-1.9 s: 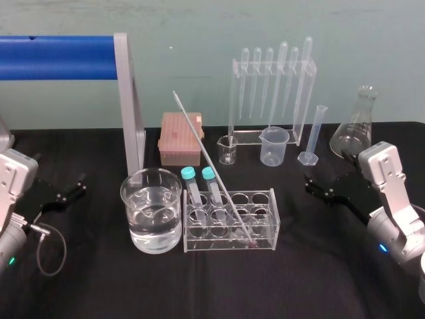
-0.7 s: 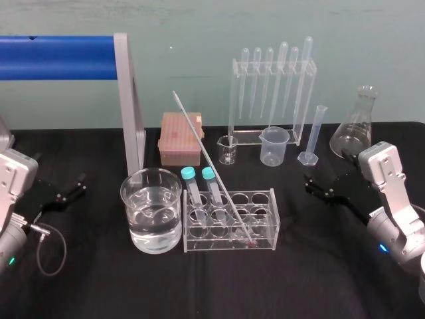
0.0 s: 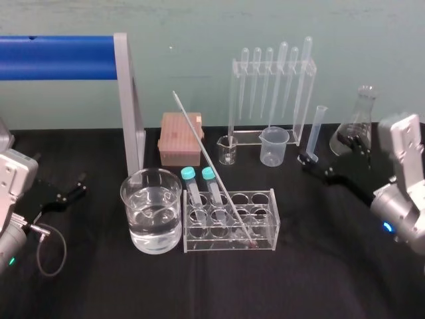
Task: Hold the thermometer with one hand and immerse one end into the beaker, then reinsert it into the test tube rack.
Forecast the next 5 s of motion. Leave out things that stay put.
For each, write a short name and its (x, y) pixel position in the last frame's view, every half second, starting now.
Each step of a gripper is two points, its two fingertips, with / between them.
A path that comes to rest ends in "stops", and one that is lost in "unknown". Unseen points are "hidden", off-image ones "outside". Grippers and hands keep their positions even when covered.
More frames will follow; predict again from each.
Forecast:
glass thermometer: (214, 169) (214, 169) (214, 169) (214, 169) (214, 169) (213, 170) (213, 161) (215, 117) (201, 66) (152, 93) (145, 131)
robot's right gripper: (303, 153)/(338, 136) (237, 143)/(265, 127) (185, 156)/(211, 132) (172, 150)/(199, 125) (175, 147)/(196, 128) (183, 142)/(191, 134) (188, 139)/(190, 137) (194, 93)/(196, 91) outside (132, 66)/(134, 64) (128, 104)/(129, 101)

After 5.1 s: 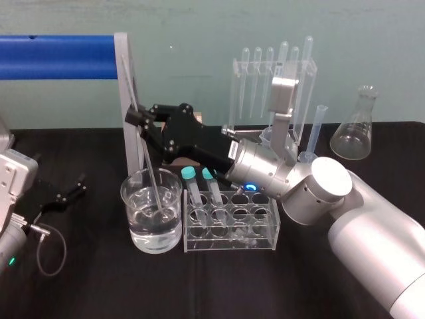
glass thermometer: (143, 139) (145, 151) (147, 155) (146, 156) (146, 157) (147, 158) (147, 159) (146, 159) (145, 161) stops
robot's right gripper: (127, 109)/(129, 106) (127, 125)/(128, 122) (129, 125)/(131, 123) (129, 126)/(131, 124) (128, 127)/(130, 125) (129, 129)/(131, 126) (130, 129)/(131, 126) (128, 130)/(130, 128) (127, 133)/(129, 130) stops

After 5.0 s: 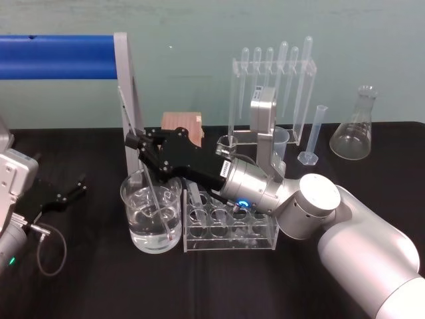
glass thermometer: (144, 163) (144, 165) (144, 166) (145, 167) (145, 168) (144, 167) (145, 145) (182, 79) (214, 67) (225, 104) (233, 131)
robot's right gripper: (126, 135)/(128, 132) (126, 138)/(127, 135) (127, 139)/(128, 136) (127, 140)/(129, 137) (127, 141)/(129, 138) (127, 140)/(128, 137) (128, 135)/(129, 133) outside (237, 38)/(239, 36) (230, 83)/(232, 80) (220, 104)/(222, 102)

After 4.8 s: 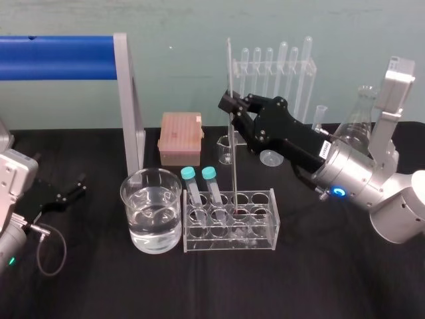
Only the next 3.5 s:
glass thermometer: (232, 126) (234, 138) (232, 150) (229, 159) (224, 163) (221, 167) (220, 166) (218, 166)
robot's right gripper: (222, 96)/(224, 94) (223, 108)/(225, 106) (221, 123)/(223, 121) (213, 133)/(215, 131) (210, 134)/(212, 132) (203, 138)/(213, 126) (205, 133)/(227, 109) (281, 146)/(314, 135)

